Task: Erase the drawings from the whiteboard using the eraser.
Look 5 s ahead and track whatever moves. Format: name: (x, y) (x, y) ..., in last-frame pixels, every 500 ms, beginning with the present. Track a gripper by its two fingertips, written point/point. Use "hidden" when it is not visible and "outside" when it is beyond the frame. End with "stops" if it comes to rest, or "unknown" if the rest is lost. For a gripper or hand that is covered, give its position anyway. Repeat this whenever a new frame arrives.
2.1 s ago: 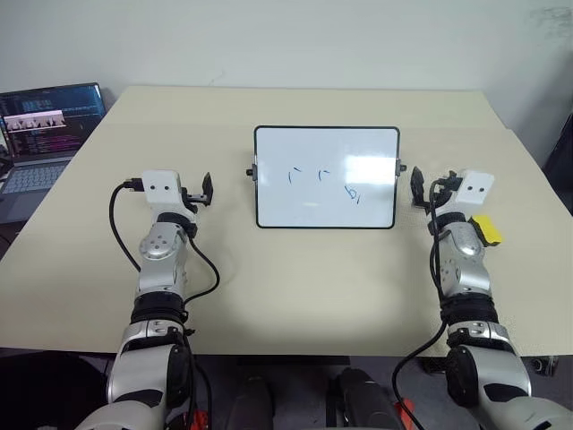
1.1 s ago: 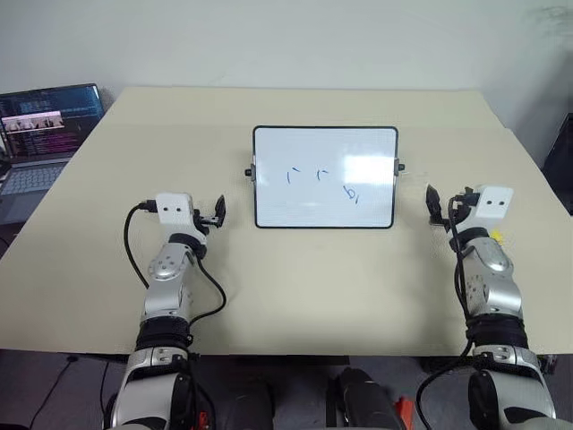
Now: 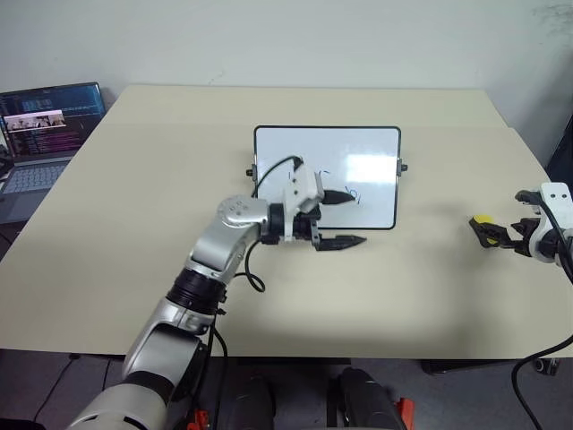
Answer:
left gripper: (367, 239)/(356, 198) (374, 258)/(364, 217) (373, 258)/(362, 216) (373, 259)/(362, 217) (372, 259)/(361, 218) (370, 258)/(360, 217) (369, 254)/(358, 213) (368, 251)/(357, 211) (367, 251)/(355, 212) stops
right gripper: (469, 222)/(516, 196) (471, 228)/(510, 199) (469, 230)/(507, 202) (467, 228)/(505, 200) (464, 225)/(502, 199) (463, 224)/(501, 198) (464, 223)/(502, 198) (464, 223)/(502, 198) (463, 224)/(499, 201) (463, 228)/(495, 207) (466, 224)/(500, 204)

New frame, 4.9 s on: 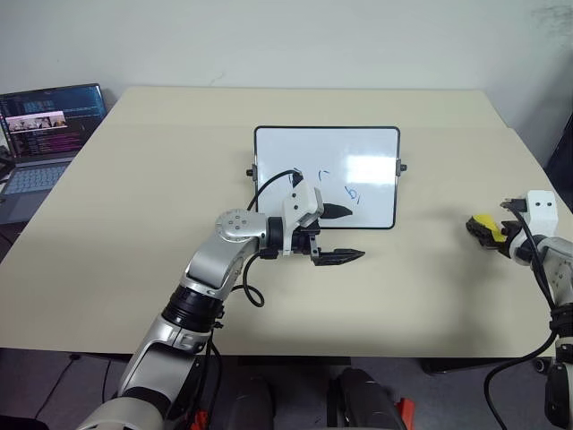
yellow and black eraser: (486, 230) (486, 230) (486, 230) (487, 228) (484, 225) (466, 205) (356, 155) (295, 157) (299, 161) (300, 158) (285, 180)
left gripper: (365, 253)/(353, 212) (364, 253)/(351, 212) (367, 251)/(355, 211) (365, 252)/(353, 212) (350, 245)/(337, 205) (279, 210)/(261, 176) (259, 204)/(236, 174) (264, 207)/(241, 177) (265, 208)/(242, 178) (264, 211)/(241, 182) (263, 212)/(240, 183)
right gripper: (466, 224)/(500, 204) (466, 225)/(500, 202) (463, 228)/(498, 198) (475, 224)/(490, 217) (472, 221)/(487, 213) (457, 201)/(471, 193) (348, 153)/(363, 141) (286, 159)/(303, 145) (291, 163)/(307, 150) (292, 159)/(308, 146) (277, 182)/(293, 169)

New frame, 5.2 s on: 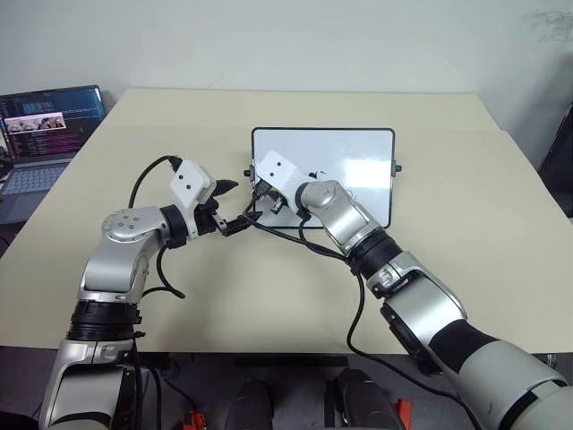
yellow and black eraser: (279, 189) (298, 172) (308, 164) (297, 187) (299, 195) (353, 175) (393, 172) (404, 179) (414, 183) (363, 172) (338, 157)
left gripper: (263, 212)/(239, 184) (263, 211)/(240, 182) (264, 210)/(241, 180) (266, 209)/(243, 180) (266, 207)/(243, 176) (267, 200)/(245, 166) (269, 199)/(248, 163) (273, 200)/(253, 163) (279, 198)/(260, 161) (288, 203)/(270, 166) (292, 210)/(275, 176)
right gripper: (271, 191)/(287, 178) (290, 175)/(306, 162) (300, 167)/(316, 154) (289, 190)/(305, 177) (292, 198)/(308, 185) (344, 178)/(359, 163) (382, 176)/(396, 159) (394, 183)/(408, 167) (403, 187)/(417, 171) (354, 176)/(369, 161) (331, 161)/(346, 147)

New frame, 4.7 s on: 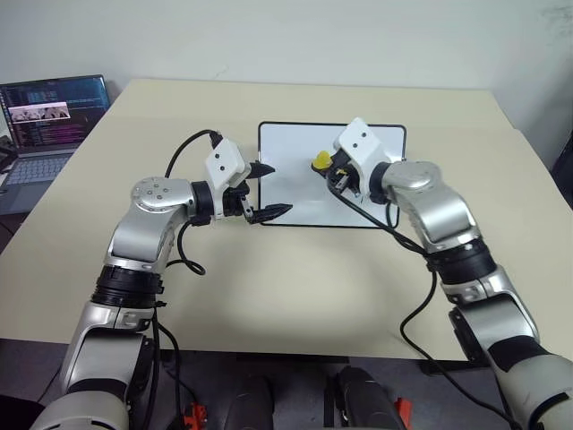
yellow and black eraser: (331, 166) (342, 151) (330, 178) (342, 168) (338, 179) (368, 181) (417, 181) (430, 183) (418, 180) (379, 187) (364, 189)
left gripper: (293, 206)/(276, 170) (292, 213)/(274, 179) (291, 213)/(273, 179) (292, 213)/(274, 178) (292, 212)/(274, 177) (283, 204)/(265, 168) (270, 198)/(251, 160) (266, 197)/(246, 159) (269, 199)/(250, 161) (282, 206)/(264, 170) (285, 211)/(267, 175)
right gripper: (324, 170)/(339, 155) (335, 155)/(350, 142) (322, 181)/(338, 168) (334, 171)/(350, 158) (330, 181)/(346, 169) (360, 185)/(375, 170) (408, 185)/(423, 169) (421, 187)/(435, 171) (409, 185)/(423, 168) (372, 191)/(387, 177) (357, 192)/(372, 179)

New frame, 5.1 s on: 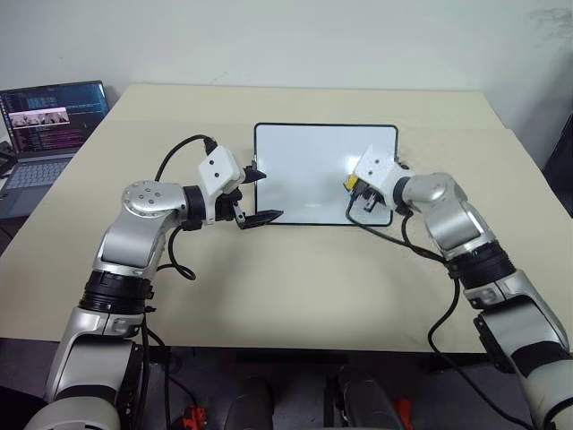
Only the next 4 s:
yellow and black eraser: (362, 189) (355, 215) (384, 185) (353, 215) (367, 170) (438, 183) (489, 210) (493, 221) (496, 232)
left gripper: (285, 211)/(267, 176) (285, 211)/(268, 175) (287, 208)/(270, 171) (287, 209)/(269, 172) (286, 209)/(269, 173) (350, 234)/(336, 195) (391, 240)/(377, 200) (376, 218)/(358, 182) (362, 197)/(339, 165)
right gripper: (355, 192)/(370, 179) (347, 218)/(364, 205) (376, 188)/(392, 176) (345, 218)/(361, 205) (359, 173)/(375, 160) (427, 182)/(444, 169) (474, 199)/(494, 185) (471, 189)/(499, 171) (467, 179)/(503, 157)

